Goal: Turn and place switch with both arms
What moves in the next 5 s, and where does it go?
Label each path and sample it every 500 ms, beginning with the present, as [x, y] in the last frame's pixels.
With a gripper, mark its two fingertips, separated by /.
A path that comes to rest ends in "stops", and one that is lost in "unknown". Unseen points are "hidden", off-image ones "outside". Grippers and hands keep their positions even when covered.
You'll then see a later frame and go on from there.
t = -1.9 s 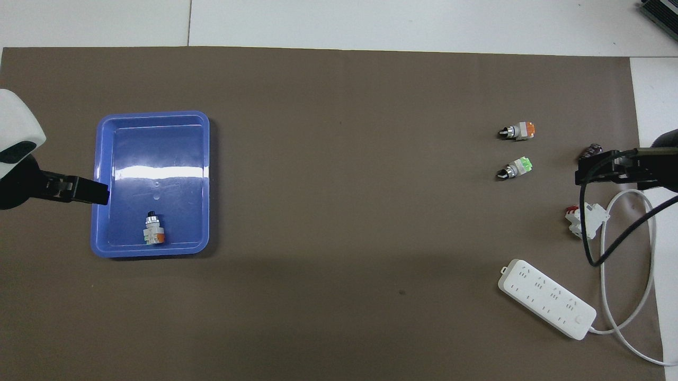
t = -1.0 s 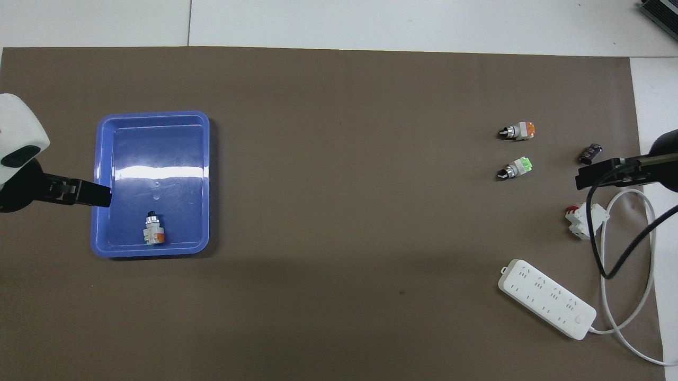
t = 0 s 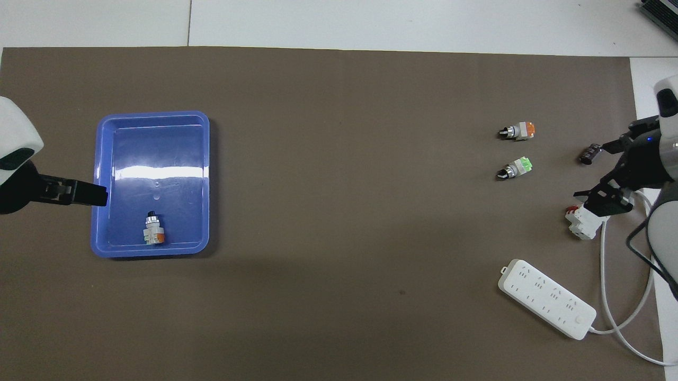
green and white rotary switch: [515, 168] [515, 168] [515, 168] [515, 168] [515, 168] [515, 168] [515, 168] [515, 172] [504, 180] [474, 180] [433, 182]
robot's left gripper: [101, 198]/[43, 193] [112, 208]/[57, 203] [115, 209]/[59, 203] [115, 208]/[59, 203] [116, 208]/[61, 202] [121, 209]/[67, 203] [120, 210]/[66, 205] [122, 209]/[67, 204] [121, 207]/[67, 201] [122, 208]/[68, 202] [161, 227]/[118, 224]
robot's right gripper: [607, 151]/[581, 196] [571, 152]/[571, 198] [540, 148]/[555, 187] [525, 144]/[543, 177] [517, 148]/[535, 178] [512, 153]/[530, 182] [513, 160]/[526, 182] [516, 163]/[523, 177] [507, 176]/[513, 190] [478, 170]/[483, 187] [433, 175]/[438, 194]

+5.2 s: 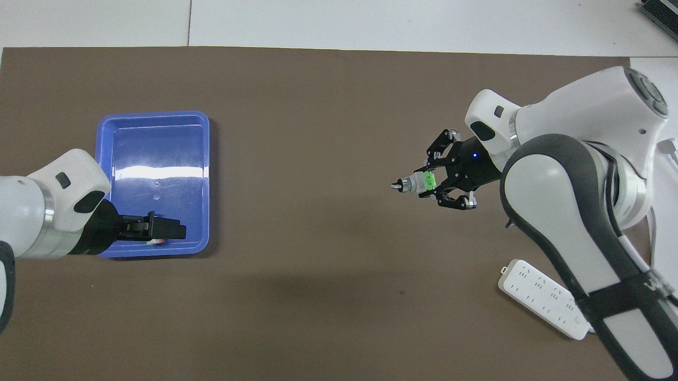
green and white rotary switch: [414, 183] [362, 189] [348, 199] [342, 203] [342, 203] [342, 203] [342, 204] [342, 204] [343, 204] [346, 203] [349, 205]
robot's left gripper: [182, 231]/[142, 233] [252, 213]/[228, 230] [291, 181]/[284, 202] [315, 185]/[313, 203] [317, 188]/[315, 207] [325, 196]/[323, 214] [324, 201]/[323, 207] [324, 202]/[323, 207] [325, 203]/[323, 207] [328, 202]/[325, 205] [332, 206]/[328, 207]
robot's right gripper: [417, 175]/[422, 194] [366, 179]/[367, 202] [351, 190]/[352, 213] [347, 194]/[348, 217] [348, 194]/[348, 217] [348, 194]/[348, 217] [348, 195]/[348, 218] [348, 195]/[348, 218] [348, 195]/[349, 218] stops

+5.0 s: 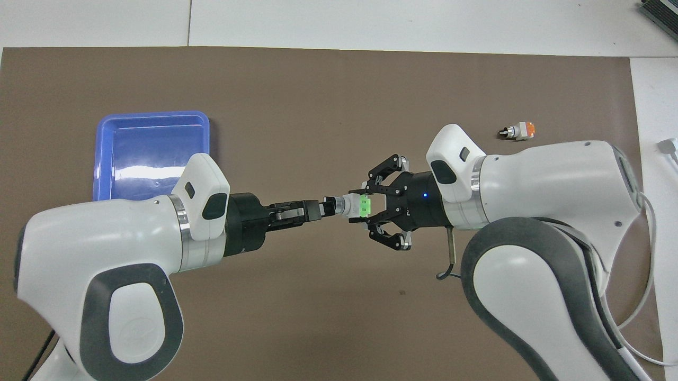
green and white rotary switch: [349, 205] [352, 207] [352, 206] [351, 206] [350, 208] [321, 200] [225, 198] [145, 209] [124, 218] [112, 195] [152, 205]
robot's left gripper: [331, 206]/[328, 207] [336, 208]/[332, 207] [335, 208]/[331, 206] [334, 207]/[330, 205] [336, 210]/[332, 208] [316, 204]/[313, 201] [208, 197]/[204, 195] [122, 208]/[117, 206] [115, 221]/[111, 220] [100, 194]/[96, 193] [87, 170]/[74, 168]
robot's right gripper: [353, 195]/[353, 219] [357, 197]/[357, 220] [357, 196]/[357, 219] [356, 195]/[356, 219] [356, 190]/[355, 221] [365, 172]/[364, 226] [394, 160]/[394, 213] [461, 133]/[455, 186] [519, 129]/[491, 174] [567, 135]/[520, 154] [595, 154]/[542, 156]

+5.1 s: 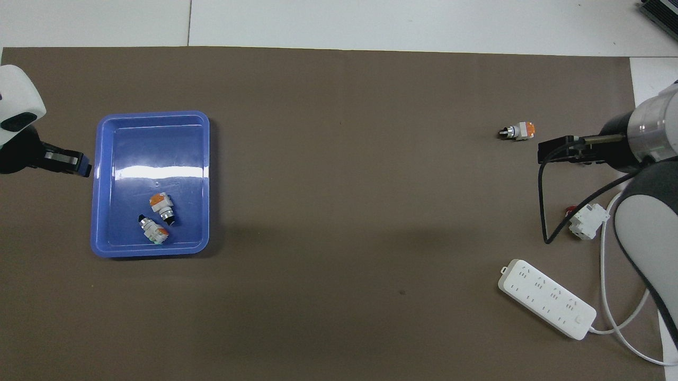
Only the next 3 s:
robot's left gripper: [84, 170]/[65, 167] [82, 174]/[44, 167] [97, 173]/[40, 164] stops
robot's right gripper: [597, 157]/[543, 157] [608, 169]/[551, 168] [611, 175]/[553, 175] [612, 177]/[554, 176] [614, 177]/[556, 176] [632, 179]/[574, 176] [634, 182]/[575, 179]

